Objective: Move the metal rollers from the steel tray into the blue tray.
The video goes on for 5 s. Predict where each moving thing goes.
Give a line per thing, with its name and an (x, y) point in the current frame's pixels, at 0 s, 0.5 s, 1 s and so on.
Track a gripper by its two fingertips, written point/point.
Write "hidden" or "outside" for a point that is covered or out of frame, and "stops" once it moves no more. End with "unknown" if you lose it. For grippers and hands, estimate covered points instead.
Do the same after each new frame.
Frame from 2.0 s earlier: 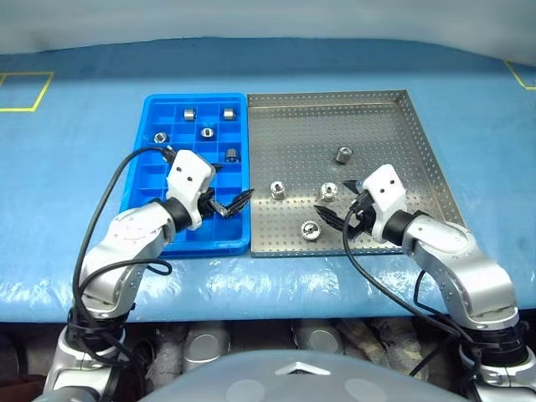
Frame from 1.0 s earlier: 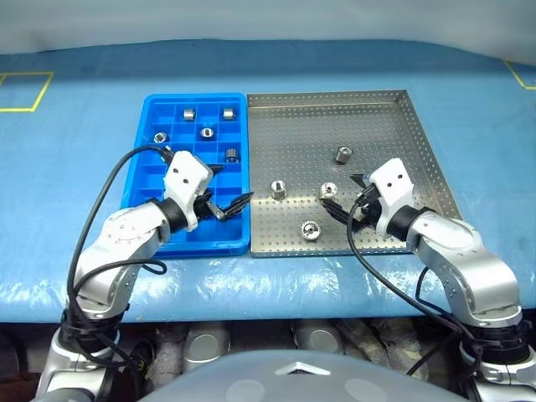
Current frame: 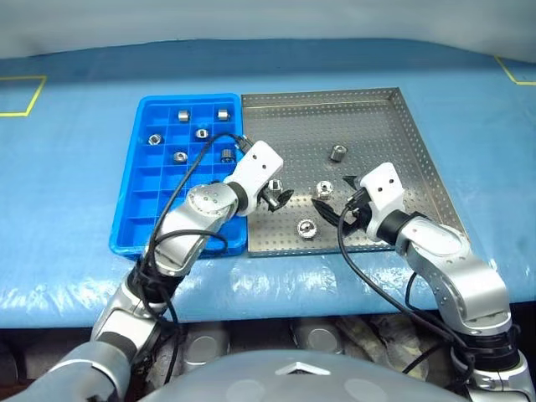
metal roller: (275, 188) (275, 189) (277, 191) (279, 192) (292, 179) (219, 164) hidden hidden hidden (147, 183) (135, 186)
metal roller: (307, 229) (306, 229) (305, 229) (305, 229) (305, 229) (307, 229) (312, 230) (312, 230) (310, 230) (304, 229) (296, 225)
metal roller: (324, 190) (323, 190) (322, 190) (322, 189) (322, 189) (326, 190) (332, 193) (330, 193) (328, 191) (320, 188) (311, 186)
metal roller: hidden hidden hidden hidden (379, 178) (384, 180) (392, 183) (390, 183) (387, 181) (376, 177) (366, 173)
metal roller: (338, 153) (336, 152) (336, 152) (335, 152) (336, 152) (340, 153) (348, 156) (346, 156) (343, 155) (333, 152) (323, 149)
left gripper: (268, 170)/(294, 191) (271, 176)/(293, 193) (274, 180)/(292, 195) (276, 183)/(291, 197) (288, 171)/(306, 183) (212, 159)/(234, 162) (161, 173)/(183, 174) (142, 170)/(164, 171) (186, 177)/(213, 185) (287, 198)/(311, 224) (290, 211)/(303, 229)
right gripper: (311, 199)/(343, 178) (312, 196)/(344, 176) (312, 194)/(345, 173) (311, 192)/(345, 172) (315, 203)/(348, 182) (308, 221)/(336, 193) (303, 218)/(329, 190) (303, 214)/(331, 188) (314, 215)/(342, 189) (336, 227)/(365, 201) (339, 226)/(373, 201)

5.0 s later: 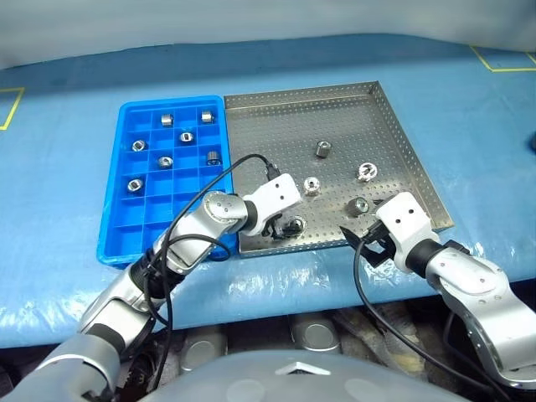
metal roller: (135, 186) (133, 188) (136, 186) (135, 186) (142, 182) (163, 172) (159, 173) (149, 179) (133, 187) (128, 190) (127, 191)
metal roller: (296, 225) (296, 222) (292, 218) (292, 214) (211, 171) (154, 211) (150, 225) (136, 236) (122, 247) (119, 250) (118, 250)
metal roller: (311, 186) (311, 186) (311, 186) (311, 186) (317, 188) (334, 194) (332, 194) (323, 190) (310, 186) (301, 173) (293, 152)
metal roller: (366, 173) (366, 173) (366, 173) (366, 173) (374, 175) (394, 187) (392, 186) (382, 180) (365, 172) (360, 170) (360, 169)
metal roller: (323, 149) (322, 149) (322, 149) (322, 149) (330, 151) (352, 157) (349, 157) (338, 153) (322, 149) (316, 148) (316, 148)
left gripper: (290, 211)/(303, 229) (289, 214)/(301, 230) (286, 209)/(300, 225) (286, 207)/(302, 220) (202, 169)/(221, 177) (144, 211)/(165, 215) (162, 210)/(184, 215) (260, 178)/(285, 194) (295, 176)/(315, 196) (294, 167)/(314, 183) (286, 147)/(306, 159)
right gripper: (339, 226)/(373, 201) (339, 221)/(374, 196) (337, 219)/(370, 193) (328, 219)/(362, 193) (314, 218)/(342, 189) (301, 217)/(325, 187) (302, 215)/(327, 185) (318, 211)/(348, 183) (324, 215)/(357, 187) (323, 216)/(355, 189) (319, 217)/(351, 189)

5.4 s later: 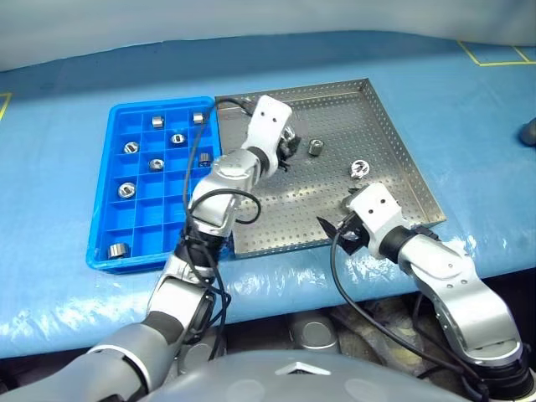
metal roller: (126, 191) (140, 182) hidden hidden (150, 180) (147, 182) (145, 183) stops
metal roller: (118, 250) hidden hidden hidden hidden hidden hidden (136, 243) (137, 242) (137, 242) hidden
metal roller: (286, 136) hidden hidden hidden hidden (172, 205) (170, 206) (166, 209) (168, 207) (167, 207) hidden
metal roller: (351, 203) hidden hidden hidden (370, 213) (367, 211) (366, 210) (363, 207) (364, 208) (363, 207) (352, 172)
metal roller: (359, 169) (374, 176) (381, 179) (386, 181) (383, 180) (377, 176) (375, 174) (370, 170) (373, 172) (373, 172) hidden
metal roller: (316, 147) (330, 151) (338, 153) (343, 154) (340, 153) (333, 151) (330, 151) stops
left gripper: (279, 131)/(300, 140) (201, 159)/(222, 162) (165, 186)/(185, 188) (167, 181)/(198, 185) (221, 165)/(258, 180) (260, 164)/(295, 185) (264, 167)/(298, 189) (268, 172)/(301, 195) (271, 173)/(306, 197) (270, 173)/(302, 197) (257, 166)/(286, 192)
right gripper: (317, 217)/(348, 189) (306, 225)/(333, 197) (305, 227)/(330, 198) (307, 220)/(334, 191) (340, 194)/(368, 176) (363, 180)/(393, 172) (352, 189)/(385, 182) (343, 199)/(377, 192) (350, 202)/(375, 198) (350, 202)/(373, 198) (332, 167)/(358, 160)

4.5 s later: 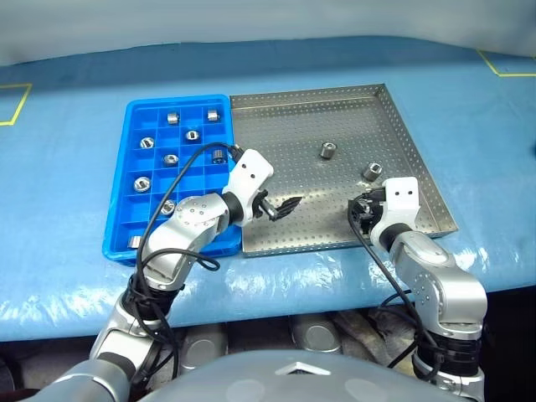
metal roller: (142, 184) (142, 184) hidden (167, 173) (168, 171) (158, 176) (147, 180) (141, 183) (143, 183) (150, 180) (161, 175)
metal roller: (167, 207) hidden hidden hidden hidden hidden hidden (166, 207) (168, 206) (174, 204) (183, 199)
metal roller: (363, 207) (352, 172) (230, 157) (220, 172) (215, 172) (205, 175) (194, 179) (188, 181) (190, 180) (196, 178) (205, 176)
metal roller: (373, 172) hidden (391, 182) (400, 188) (402, 188) (391, 182) (379, 176) (373, 173) (373, 171) (336, 176) (276, 185)
metal roller: (328, 151) (328, 151) (347, 157) (356, 159) (358, 160) (346, 156) (334, 153) (329, 151) (330, 151) (338, 154) (349, 158)
left gripper: (270, 173)/(302, 197) (257, 166)/(286, 192) (199, 185)/(236, 201) (195, 190)/(232, 205) (198, 186)/(235, 201) (222, 176)/(259, 193) (246, 166)/(282, 184) (259, 162)/(293, 182) (257, 166)/(290, 186) (237, 172)/(270, 191) (204, 182)/(238, 197)
right gripper: (350, 202)/(373, 198) (332, 167)/(358, 160) (214, 160)/(234, 147) (207, 173)/(225, 162) (204, 169)/(224, 159) (263, 173)/(285, 162) (322, 178)/(346, 164) (358, 180)/(382, 167) (359, 176)/(382, 166) (322, 181)/(345, 171) (264, 192)/(285, 179)

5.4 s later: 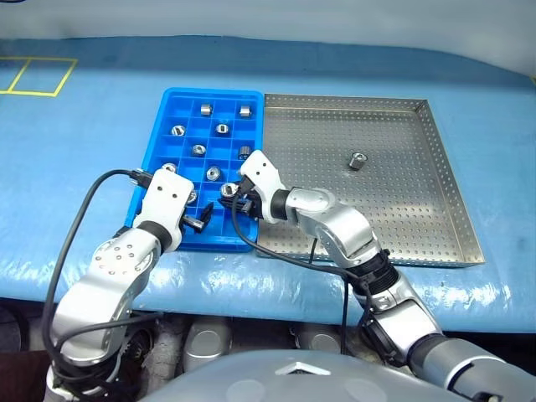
metal roller: (169, 171) (166, 172) (152, 178) (152, 178) (150, 179) hidden hidden hidden hidden hidden hidden
metal roller: (190, 196) hidden (176, 202) (176, 202) hidden hidden hidden hidden hidden hidden hidden
metal roller: (213, 173) hidden (198, 178) (198, 178) (196, 179) (198, 178) (203, 176) (205, 175) (206, 175) (209, 174) hidden
metal roller: (229, 192) (232, 197) hidden hidden hidden (223, 203) hidden hidden hidden (232, 203) (223, 205)
metal roller: (358, 161) (354, 160) (343, 156) (342, 157) (332, 158) (284, 169) (218, 206) (201, 215) (201, 218) (204, 221) (197, 224)
left gripper: (178, 189)/(212, 202) (214, 170)/(250, 185) (249, 159)/(283, 177) (250, 168)/(282, 187) (243, 169)/(275, 187) (205, 165)/(241, 179) (178, 167)/(213, 180) (179, 165)/(214, 176) (181, 163)/(216, 175) (188, 159)/(226, 173) (214, 154)/(248, 173)
right gripper: (218, 200)/(238, 186) (279, 178)/(306, 167) (329, 161)/(356, 151) (327, 161)/(350, 152) (319, 163)/(341, 153) (271, 176)/(295, 164) (210, 215)/(228, 199) (195, 224)/(210, 208) (192, 224)/(209, 208) (216, 201)/(234, 182) (272, 190)/(297, 172)

